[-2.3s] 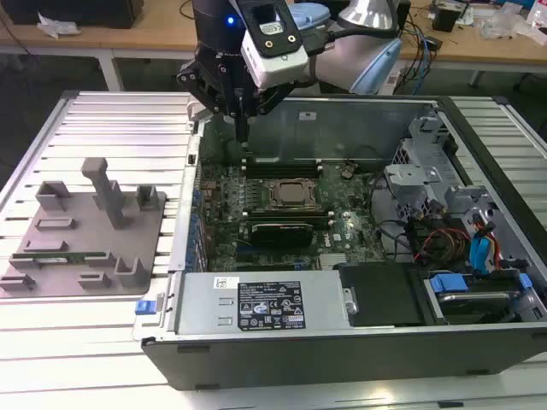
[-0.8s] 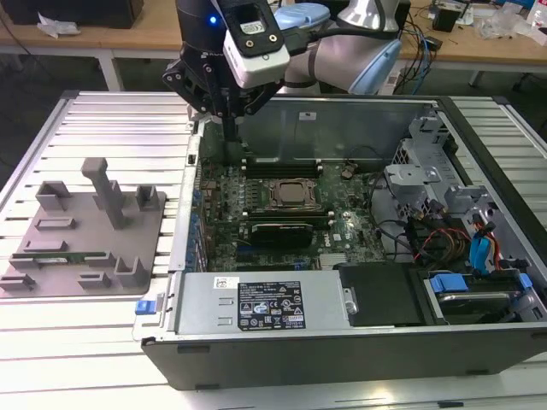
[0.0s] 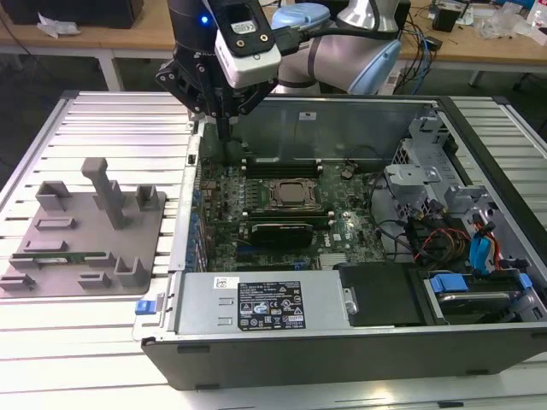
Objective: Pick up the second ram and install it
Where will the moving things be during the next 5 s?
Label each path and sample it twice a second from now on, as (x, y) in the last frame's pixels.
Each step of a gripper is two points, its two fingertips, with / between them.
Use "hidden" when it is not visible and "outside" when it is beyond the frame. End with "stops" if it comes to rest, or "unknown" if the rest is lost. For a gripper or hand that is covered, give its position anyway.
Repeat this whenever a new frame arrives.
gripper: (219, 154)/(219, 154) (214, 154)/(214, 154) (209, 154)/(209, 154) (203, 154)/(203, 154) (194, 154)/(194, 154) (185, 154)/(185, 154) (179, 154)/(179, 154) (172, 154)/(172, 154) (167, 154)/(167, 154) (161, 154)/(161, 154) (155, 154)/(155, 154)

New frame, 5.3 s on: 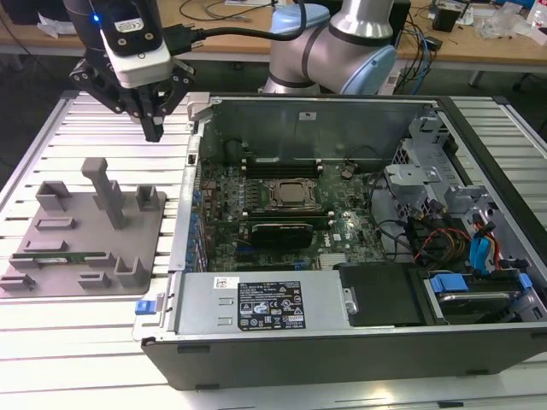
gripper: (151, 154)/(151, 154) (143, 154)/(143, 154) (136, 155)/(136, 155) (131, 155)/(131, 155) (124, 155)/(124, 155) (118, 155)/(118, 155) (112, 155)/(112, 155) (102, 158)/(102, 158) (97, 160)/(97, 160) (93, 164)/(93, 164) (89, 167)/(89, 167)

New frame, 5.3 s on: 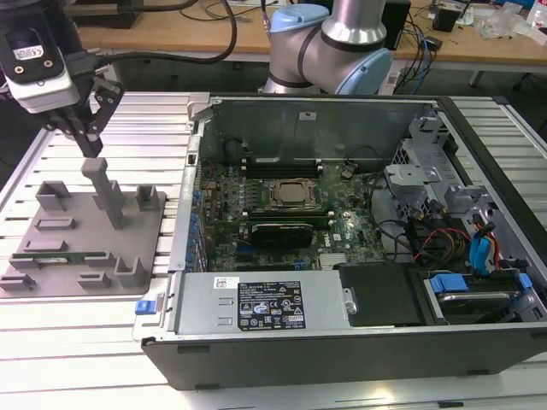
gripper: (87, 169)/(87, 169) (82, 173)/(82, 173) (78, 177)/(78, 177) (71, 182)/(71, 182) (65, 186)/(65, 186) (57, 192)/(57, 192) (49, 198)/(49, 198) (43, 203)/(43, 203) (40, 206)/(40, 206) (39, 212)/(39, 212) (39, 212)/(39, 212)

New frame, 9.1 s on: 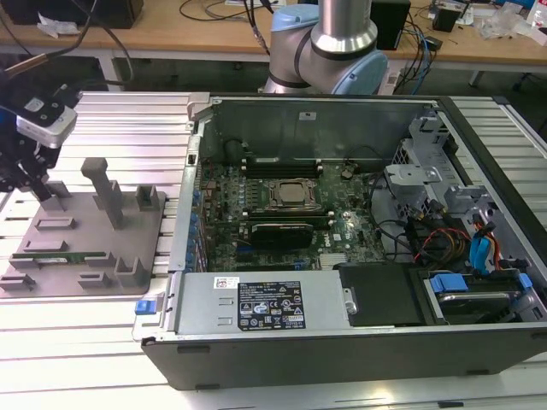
gripper: (33, 212)/(33, 212) (32, 212)/(32, 212) (31, 213)/(31, 213) (30, 214)/(30, 214) (29, 216)/(29, 216) (29, 222)/(29, 222) (29, 230)/(29, 230) (28, 240)/(28, 240) (29, 247)/(29, 247) (31, 250)/(31, 250) (31, 253)/(31, 253)

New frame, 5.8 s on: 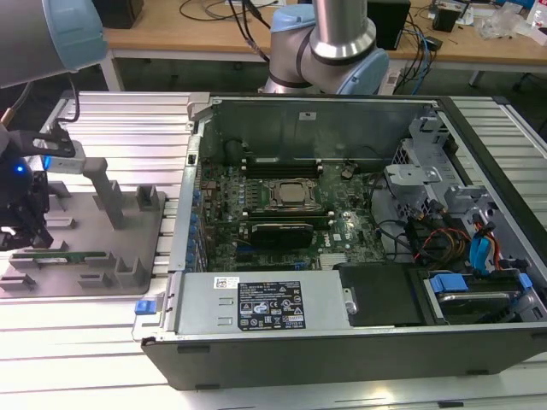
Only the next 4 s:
gripper: (34, 260)/(34, 260) (35, 262)/(35, 262) (37, 257)/(34, 266) (39, 255)/(33, 270) (39, 258)/(34, 273) (40, 262)/(36, 277) stops

